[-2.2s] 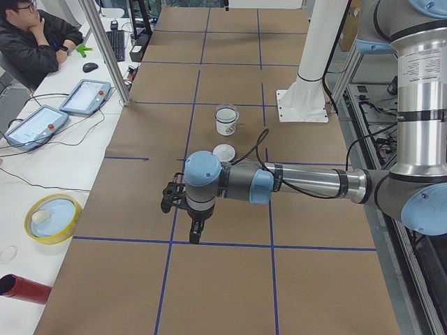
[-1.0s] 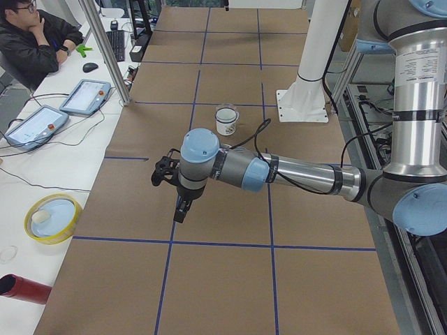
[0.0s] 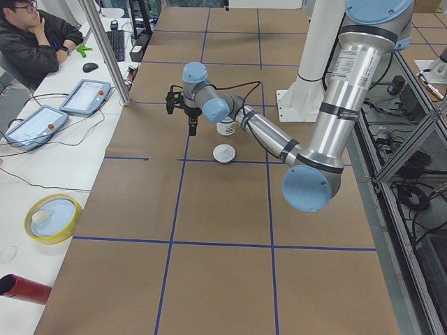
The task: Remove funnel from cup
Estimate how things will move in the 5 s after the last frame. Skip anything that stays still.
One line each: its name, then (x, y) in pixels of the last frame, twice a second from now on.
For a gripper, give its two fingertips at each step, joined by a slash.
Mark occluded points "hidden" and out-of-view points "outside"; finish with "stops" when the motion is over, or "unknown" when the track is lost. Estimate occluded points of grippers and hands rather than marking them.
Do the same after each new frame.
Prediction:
clear glass funnel: (226, 114) (226, 114) (226, 114) (226, 112) (224, 103) (222, 95) (187, 95) (164, 111) (150, 132) stops
robot's left gripper: (194, 131)/(195, 115) (215, 110)/(212, 97) (224, 110)/(221, 100) (225, 109)/(223, 105) (226, 105)/(226, 104) (220, 87)/(220, 86) (184, 81)/(184, 81) (150, 104)/(150, 104) (145, 122)/(145, 121) (149, 127)/(147, 124) (155, 120)/(147, 105)

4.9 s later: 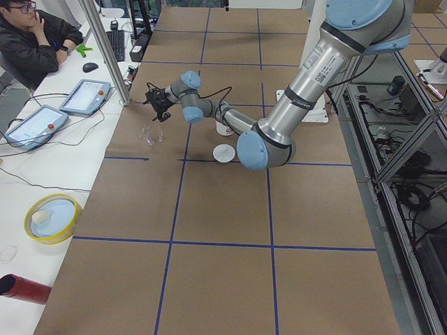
robot's left gripper: (153, 121)/(146, 108) (176, 120)/(173, 104) (201, 143)/(201, 128) (220, 152)/(219, 137) (228, 155)/(226, 140) (230, 155)/(228, 143) (228, 155)/(227, 142) (224, 156)/(223, 144) stops

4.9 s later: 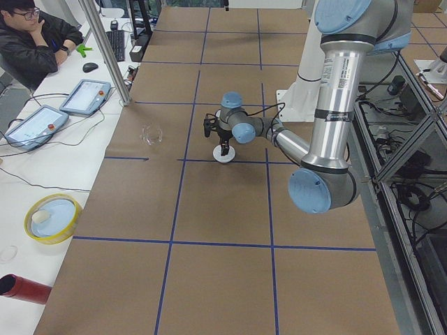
round white lid: (223, 153) (224, 147) (225, 142) (224, 131) (221, 112) (223, 112) stops
robot's left gripper: (223, 156)/(222, 144) (223, 153)/(223, 147) (224, 149)/(223, 144) (225, 131)/(224, 126) (220, 110)/(219, 106) (223, 109)/(222, 105) (225, 111)/(224, 107) stops

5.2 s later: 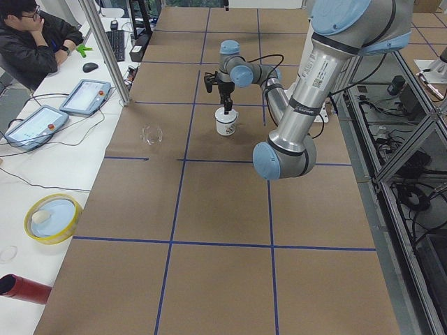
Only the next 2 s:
robot's left gripper: (226, 114)/(224, 107) (216, 122)/(216, 109) (195, 165)/(201, 148) (205, 227)/(213, 205) (217, 248)/(221, 222)

